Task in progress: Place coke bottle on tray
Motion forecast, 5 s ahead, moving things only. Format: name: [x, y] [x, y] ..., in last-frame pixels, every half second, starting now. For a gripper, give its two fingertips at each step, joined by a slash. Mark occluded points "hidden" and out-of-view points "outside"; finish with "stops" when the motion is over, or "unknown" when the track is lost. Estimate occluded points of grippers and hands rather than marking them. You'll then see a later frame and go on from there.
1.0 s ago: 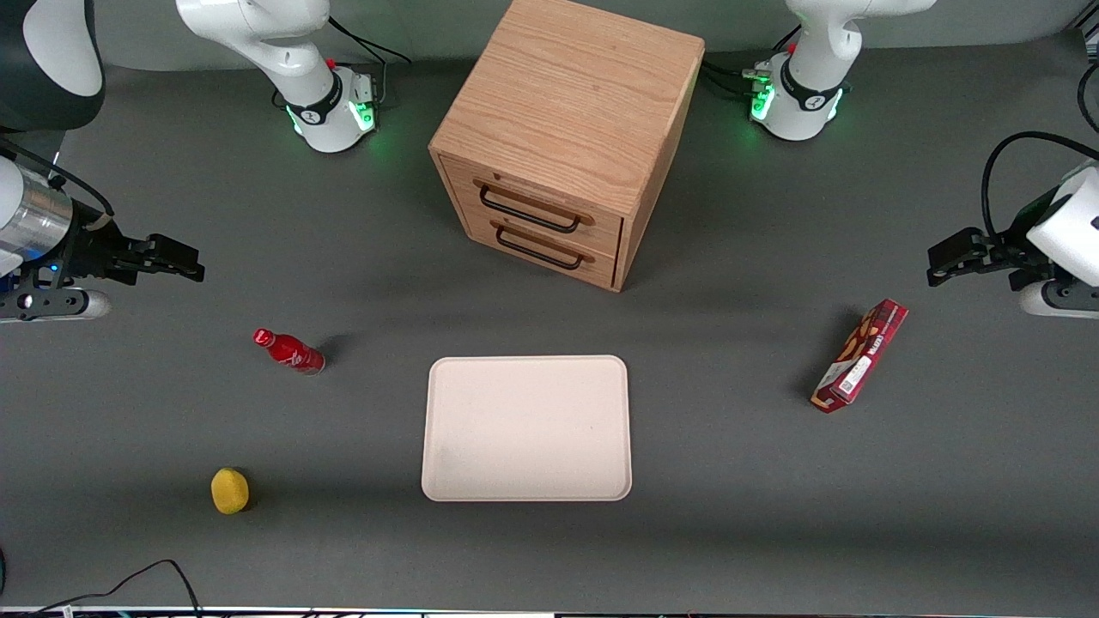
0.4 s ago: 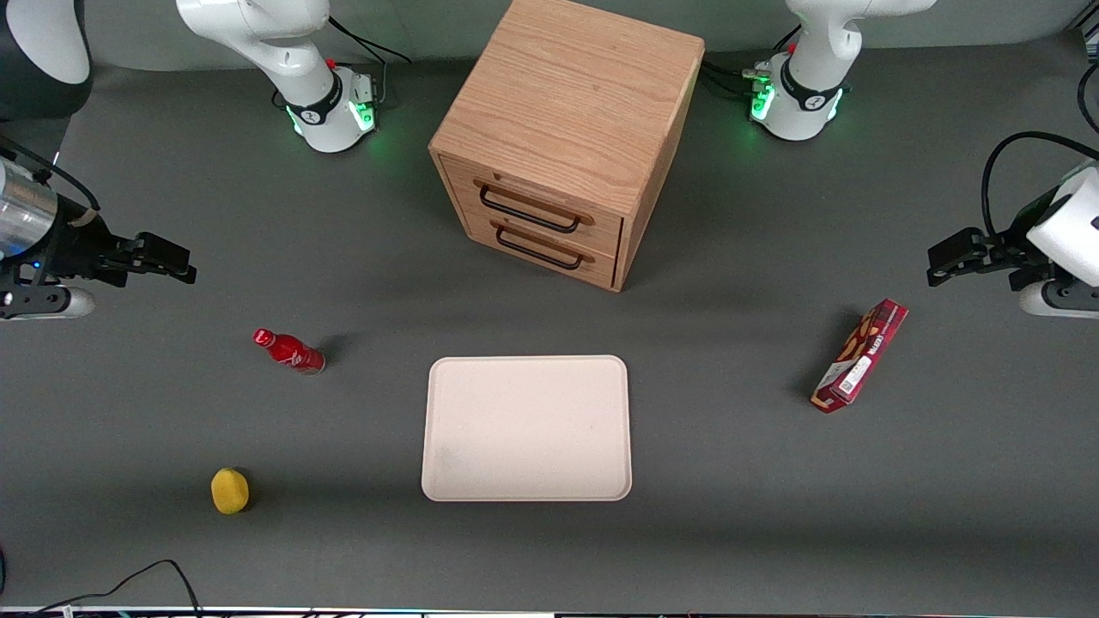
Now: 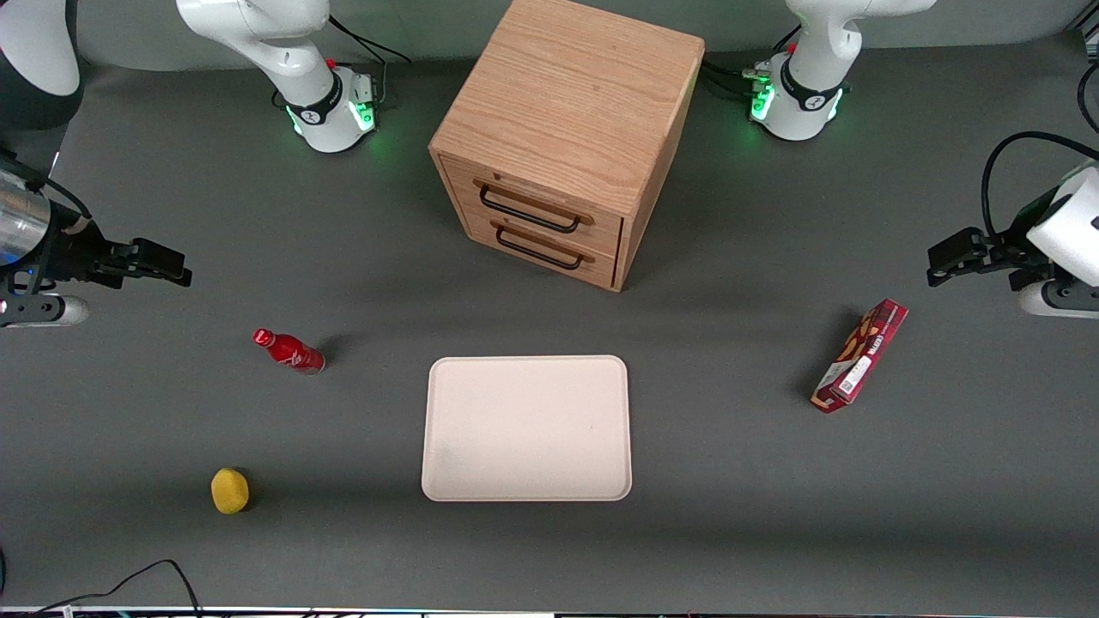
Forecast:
red coke bottle: [290, 352] [290, 352] [290, 352] [290, 352] [290, 352] [290, 352] [241, 321] [185, 285] [305, 316] [430, 360] [449, 385]
gripper: [124, 282]/[187, 280] [170, 314]/[227, 310] [220, 327]/[270, 320] [229, 336]/[275, 329] [241, 342]/[275, 336] [256, 342]/[272, 339] [203, 316]/[222, 312] [117, 263]/[140, 258] [253, 311]/[275, 308] [407, 346]/[427, 343] [429, 380]/[447, 378]

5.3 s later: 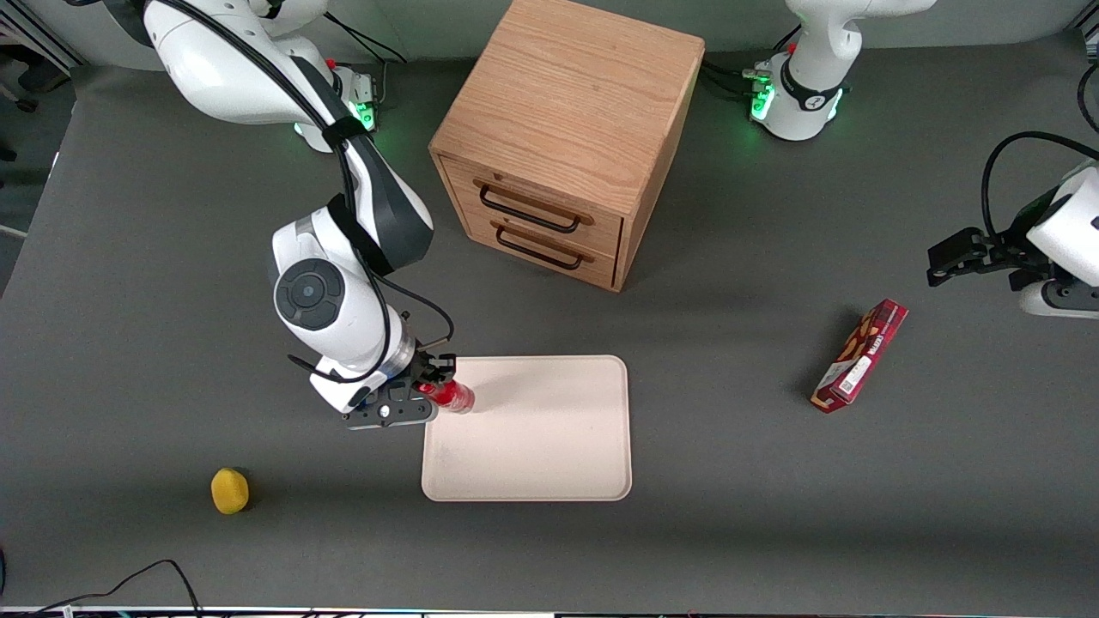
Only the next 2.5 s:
red coke bottle: [450, 397] [444, 428] [440, 453] stops
gripper: [421, 386]/[439, 385] [408, 423]/[427, 422] [413, 446]/[431, 445] [404, 448]/[441, 446] [355, 415]/[413, 412] [232, 329]/[291, 326]

